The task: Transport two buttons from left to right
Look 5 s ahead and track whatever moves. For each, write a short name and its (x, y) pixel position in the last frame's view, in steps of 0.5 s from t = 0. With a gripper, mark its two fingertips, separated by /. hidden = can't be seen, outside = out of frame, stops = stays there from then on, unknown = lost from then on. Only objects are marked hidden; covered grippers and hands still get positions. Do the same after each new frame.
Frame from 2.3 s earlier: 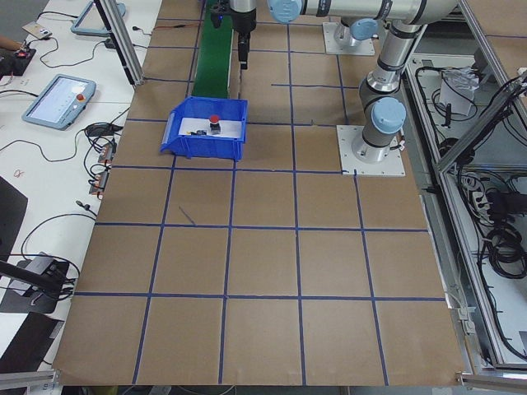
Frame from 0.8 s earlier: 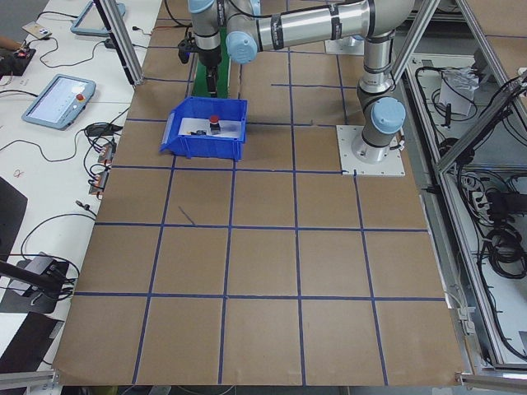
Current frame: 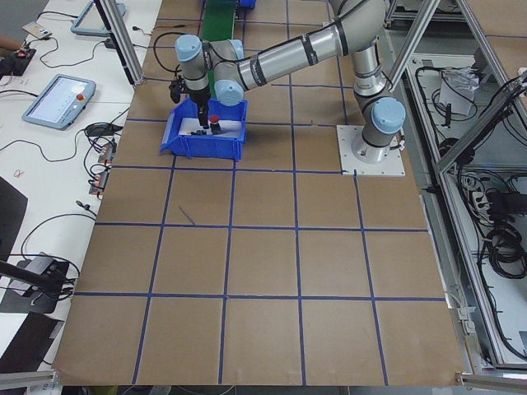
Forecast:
red push button: (214, 124) (214, 124) (214, 124) (214, 123) (215, 114) (215, 105) (215, 96) (211, 91) (207, 87) stops
robot's left gripper: (207, 128)/(206, 111) (209, 136)/(205, 120) (216, 136)/(209, 121) (216, 132)/(211, 122) (216, 129)/(214, 122) (217, 120)/(215, 113) (215, 97)/(213, 90) (210, 88)/(209, 81) (207, 89)/(206, 83) (206, 90)/(205, 84) (206, 89)/(204, 77)

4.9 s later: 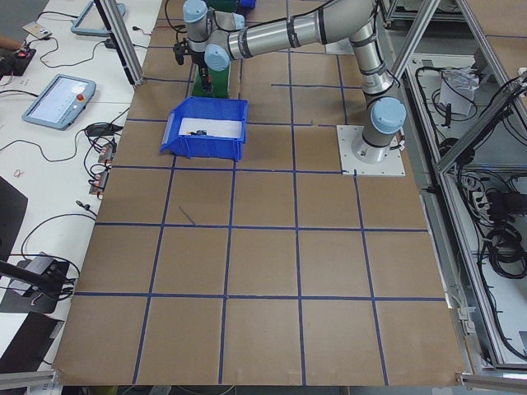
red push button: (207, 85) hidden hidden hidden hidden hidden hidden hidden hidden (209, 64) (210, 63)
robot's left gripper: (206, 89)/(204, 78) (203, 85)/(201, 69) (195, 99)/(195, 83) (194, 119)/(195, 102) (200, 127)/(201, 111) (201, 132)/(202, 115) (200, 134)/(201, 118) (200, 135)/(201, 119) (201, 136)/(201, 121) (201, 138)/(202, 123) (196, 137)/(197, 123)

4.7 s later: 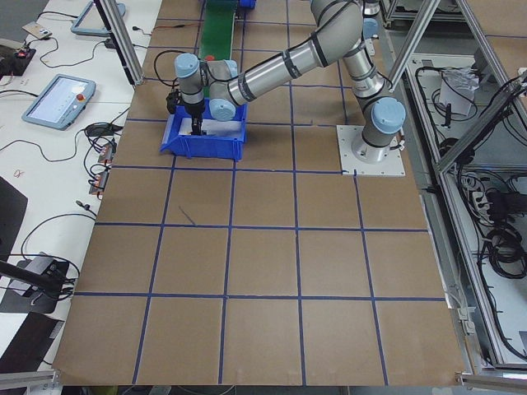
yellow push button: (198, 134) (198, 134) (198, 134) (198, 134) (197, 134) (197, 134) (202, 120) (207, 104) (210, 93) (212, 84) (210, 85)
robot's left gripper: (199, 138)/(200, 123) (195, 137)/(196, 123) (192, 137)/(193, 123) (192, 139)/(194, 125) (192, 140)/(193, 127) (191, 140)/(192, 130) (191, 136)/(192, 130) (200, 116)/(200, 110) (210, 89)/(210, 84) stops

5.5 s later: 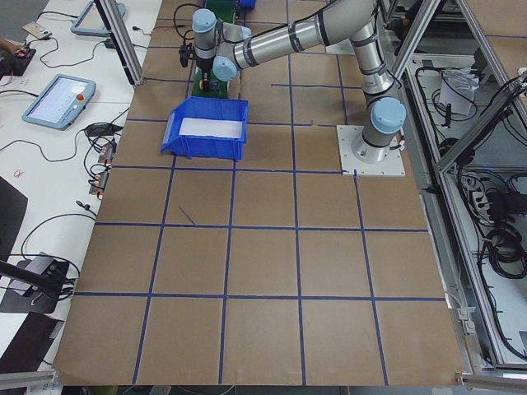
red push button: hidden hidden hidden (213, 40) (213, 39) (214, 37) (214, 35) (214, 33) (215, 32) stops
yellow push button: (209, 86) (210, 83) (210, 81) (210, 79) (211, 78) (211, 75) (211, 73) (212, 71) (212, 69) stops
robot's left gripper: (207, 91)/(207, 80) (212, 83)/(212, 66) (231, 74)/(232, 58) (244, 78)/(245, 61) (237, 69)/(239, 51) (243, 62)/(243, 45) (246, 71)/(247, 57) (242, 74)/(243, 60) stops
robot's right gripper: outside outside outside outside outside outside (228, 6)/(213, 2) (228, 10)/(211, 7) stops

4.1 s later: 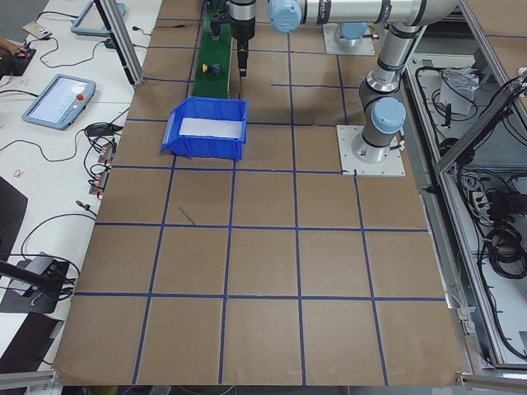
red push button: (215, 31) (215, 29) (215, 27) (215, 26) (215, 24) (216, 22) (216, 21) (216, 20) (217, 19) hidden hidden
yellow push button: (212, 68) (212, 67) (212, 65) (212, 63) (212, 61) (212, 59) (213, 57) (213, 56) (213, 54) stops
robot's left gripper: (243, 77)/(243, 61) (235, 76)/(236, 60) (245, 75)/(245, 59) (256, 70)/(256, 54) (253, 69)/(253, 53) (253, 67)/(254, 51) (255, 66)/(256, 50) (252, 72)/(253, 56) (246, 71)/(247, 55) (241, 73)/(243, 57) (240, 72)/(241, 55)

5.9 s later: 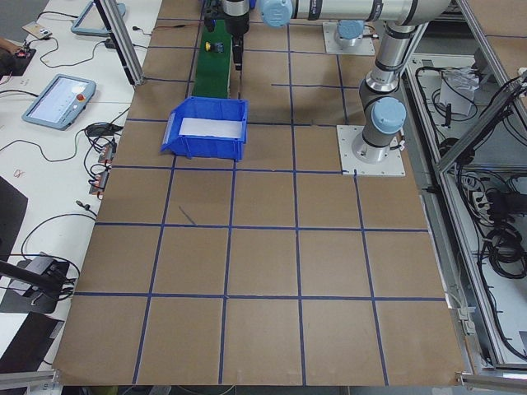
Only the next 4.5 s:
yellow push button: (214, 47) (214, 45) (215, 43) (215, 42) (215, 40) (216, 38) (216, 36) (216, 35) stops
robot's right gripper: (219, 0)/outside outside outside outside outside outside outside outside (227, 9)/(220, 0) (222, 7)/outside

